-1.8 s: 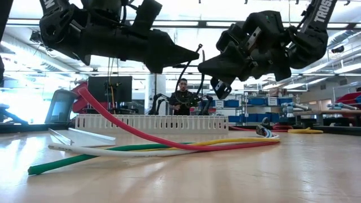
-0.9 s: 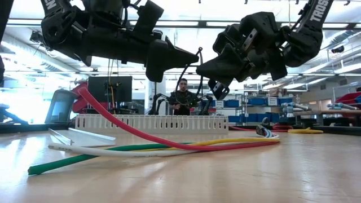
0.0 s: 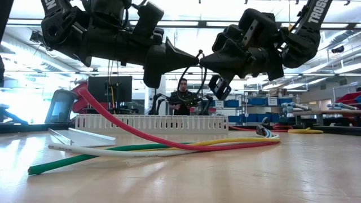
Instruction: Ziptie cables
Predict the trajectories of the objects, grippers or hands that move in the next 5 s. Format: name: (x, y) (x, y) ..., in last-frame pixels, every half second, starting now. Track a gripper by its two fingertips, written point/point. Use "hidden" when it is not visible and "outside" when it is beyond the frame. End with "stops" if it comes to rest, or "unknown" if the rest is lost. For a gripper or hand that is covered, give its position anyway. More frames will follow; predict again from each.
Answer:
black zip tie: (192, 80) (190, 80) (193, 81) (193, 82) (185, 80) (181, 78) (184, 79) (185, 82) (180, 82) (179, 80) (183, 76)
robot's left gripper: (198, 60)/(198, 60) (197, 62)/(197, 62) (196, 67)/(196, 67) (196, 68)/(196, 68) (192, 71)/(192, 71) (191, 66)/(191, 66) (191, 66)/(191, 66) (190, 72)/(190, 72) (190, 72)/(190, 72) (191, 65)/(191, 65) (191, 66)/(191, 66)
robot's right gripper: (201, 60)/(201, 60) (196, 60)/(196, 60) (198, 65)/(198, 65) (201, 63)/(200, 65) (206, 57)/(200, 70) (196, 51)/(191, 61) (189, 53)/(188, 55) (185, 55)/(185, 55) (189, 56)/(189, 57) (193, 48)/(189, 58) (184, 56)/(184, 56)

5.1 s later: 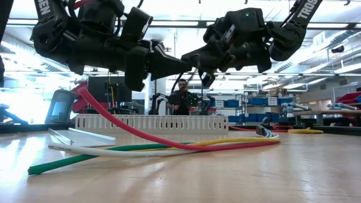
black zip tie: (184, 76) (183, 71) (171, 91) (157, 100) (152, 94) (151, 93) (148, 95) (145, 96) (146, 92) (150, 90) (156, 89)
multicolored cable bundle: (178, 143) (178, 143) (178, 143) (178, 143) (178, 143) (178, 143) (178, 143) (178, 143) (185, 143) (236, 127) (318, 97)
robot's left gripper: (191, 65)/(191, 65) (191, 63)/(191, 63) (178, 92)/(178, 92) (162, 96)/(162, 96) (157, 91)/(157, 91) (157, 91)/(157, 91) (155, 93)/(155, 93) (153, 93)/(153, 93) (153, 92)/(152, 92) (160, 85)/(160, 85) (164, 87)/(164, 87)
robot's right gripper: (182, 59)/(182, 59) (182, 62)/(182, 62) (192, 66)/(190, 72) (209, 92)/(209, 98) (250, 104)/(251, 106) (285, 85)/(287, 87) (283, 117)/(285, 117) (262, 120)/(268, 121) (260, 141)/(272, 142) (312, 120)/(312, 120) (270, 34)/(270, 34)

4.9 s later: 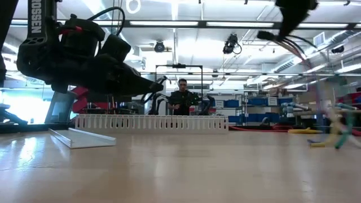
black zip tie: (153, 90) (164, 83) (165, 81) (162, 89) (162, 95) (161, 100) (160, 105) (160, 104) (159, 104) (158, 105) (154, 110)
multicolored cable bundle: (323, 93) (302, 114) (264, 122) (248, 121) (246, 121) (243, 121) (242, 121) (242, 121) (242, 122) (241, 122) (238, 124)
robot's left gripper: (163, 87)/(163, 87) (172, 79)/(172, 79) (174, 78)/(174, 78) (178, 82)/(178, 81) (178, 84)/(178, 82) (166, 89)/(166, 86) (159, 88)/(159, 85) (147, 83)/(145, 79) (156, 81)/(155, 77) (161, 74)/(160, 71) (160, 73)/(159, 73)
robot's right gripper: (280, 40)/(280, 40) (234, 78)/(234, 78) (181, 93)/(181, 93) (169, 86)/(169, 86) (168, 84)/(168, 84) (171, 92)/(171, 92) (167, 88)/(167, 88) (171, 93)/(171, 93) (167, 90)/(167, 90) stops

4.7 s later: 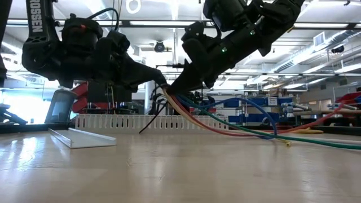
black zip tie: (157, 105) (152, 114) (146, 123) (142, 131) (143, 133) (150, 135) (148, 135) (143, 134) stops
multicolored cable bundle: (240, 122) (237, 125) (233, 128) (230, 131) stops
robot's left gripper: (161, 74)/(160, 73) (154, 81)/(153, 80) (138, 95)/(137, 95) (129, 102)/(128, 102) (127, 109)/(127, 109) (127, 111)/(127, 111) (127, 111)/(127, 111) (130, 112)/(130, 112) stops
robot's right gripper: (168, 91)/(168, 91) (169, 95)/(170, 96) (166, 92)/(171, 97) (158, 114)/(163, 121) (147, 126)/(152, 131) (160, 130)/(164, 134) (157, 127)/(160, 132) (152, 123)/(156, 127) stops

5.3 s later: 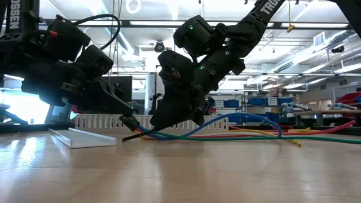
robot's left gripper: (131, 112)/(130, 111) (131, 112)/(130, 111) (131, 112)/(130, 111) (131, 112)/(130, 111) (131, 112)/(130, 111) (131, 112)/(130, 111) (131, 112)/(130, 111) (131, 112)/(130, 111) (131, 112)/(130, 111) (136, 104)/(135, 104) (147, 93)/(146, 92)

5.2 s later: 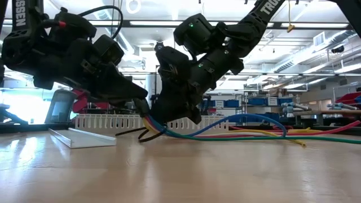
robot's left gripper: (146, 94)/(146, 93) (140, 114)/(138, 110) (142, 101)/(140, 93) (144, 103)/(143, 96) (141, 117)/(142, 110) (144, 89)/(144, 87) (125, 89)/(126, 88) (144, 114)/(146, 113) (148, 118)/(148, 119) (137, 124)/(135, 126) (147, 137)/(145, 139)
robot's right gripper: (148, 118)/(151, 122) (145, 114)/(148, 118) (166, 132)/(169, 136) (194, 87)/(197, 88) (194, 93)/(197, 95) (194, 95)/(197, 96) (194, 99)/(196, 100) (195, 106)/(196, 108) (201, 107)/(201, 108) stops

